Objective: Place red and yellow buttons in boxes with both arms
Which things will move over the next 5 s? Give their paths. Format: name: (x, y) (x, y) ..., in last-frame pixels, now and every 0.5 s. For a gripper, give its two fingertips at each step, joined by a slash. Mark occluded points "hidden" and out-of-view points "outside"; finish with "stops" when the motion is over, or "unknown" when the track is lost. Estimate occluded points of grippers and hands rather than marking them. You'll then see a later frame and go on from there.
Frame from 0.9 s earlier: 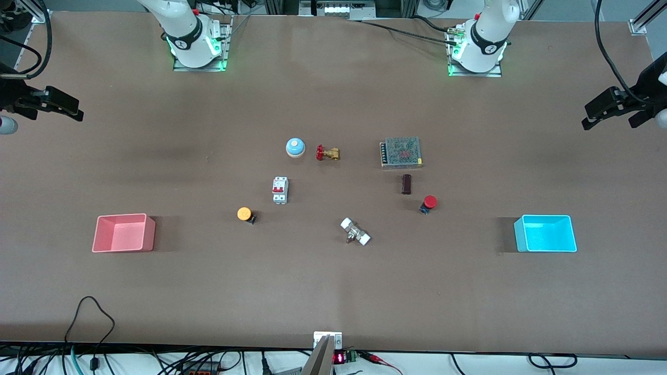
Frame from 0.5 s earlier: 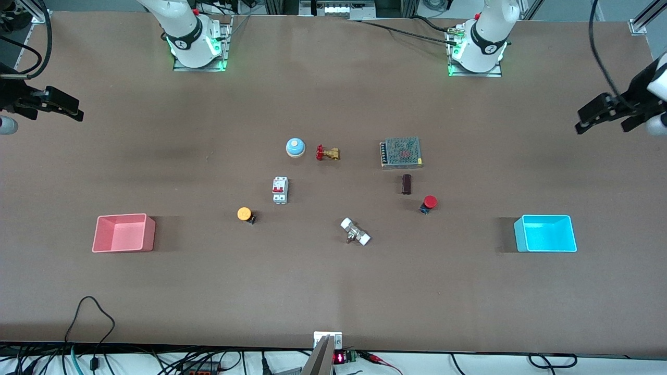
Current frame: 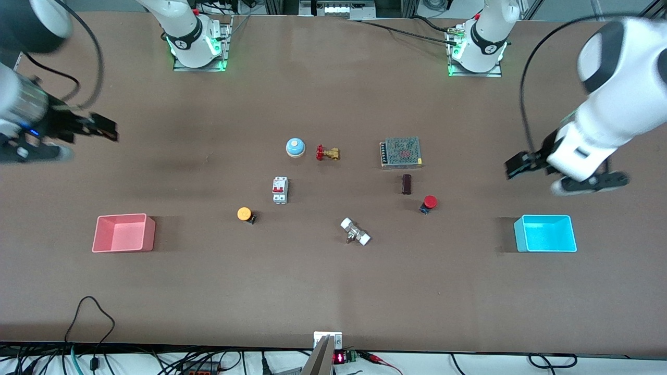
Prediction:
yellow push button: (246, 216) (246, 216) (246, 216) (246, 216) (246, 216) (246, 216) (237, 217) (214, 221) (184, 225) (124, 229) (122, 232)
red push button: (428, 204) (428, 204) (428, 204) (428, 204) (428, 204) (431, 206) (454, 213) (500, 220) (541, 227) (547, 230) (546, 235)
robot's left gripper: (509, 175)/(545, 171) (460, 202)/(491, 196) (427, 206)/(455, 200) (418, 204)/(444, 198) (422, 204)/(441, 200) (425, 204)/(437, 202) (454, 213)/(466, 210) (503, 223)/(516, 220) (539, 224)/(553, 224) (545, 230)/(558, 229) (541, 232)/(560, 232)
robot's right gripper: (75, 140)/(114, 138) (148, 186)/(182, 183) (202, 195)/(234, 194) (223, 206)/(253, 205) (226, 211)/(254, 210) (228, 213)/(255, 212) (232, 216)/(252, 215) (235, 220)/(247, 220) (172, 227)/(185, 228) (105, 229)/(118, 228) (111, 231)/(124, 229)

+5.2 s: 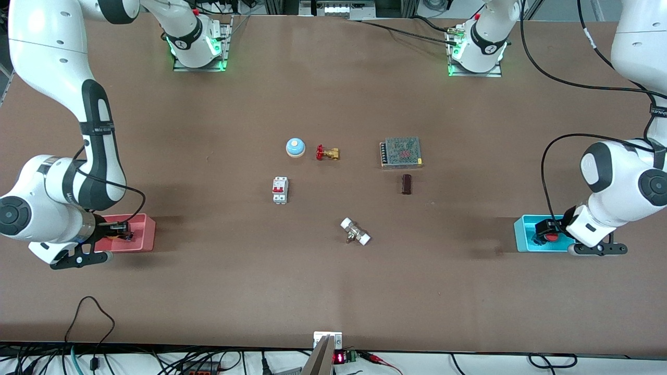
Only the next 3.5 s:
robot's left gripper: (539, 234)/(566, 234) (537, 221)/(570, 220) (551, 185)/(589, 183) (559, 158)/(599, 157) (576, 149)/(618, 147) (580, 144)/(623, 143) (585, 142)/(629, 142) (584, 139)/(629, 139)
robot's right gripper: (112, 235)/(125, 233) (117, 238)/(130, 236) (116, 240)/(132, 237) (94, 235)/(126, 229) (65, 197)/(101, 191) (76, 171)/(113, 169) (74, 156)/(114, 155) (62, 145)/(102, 146)

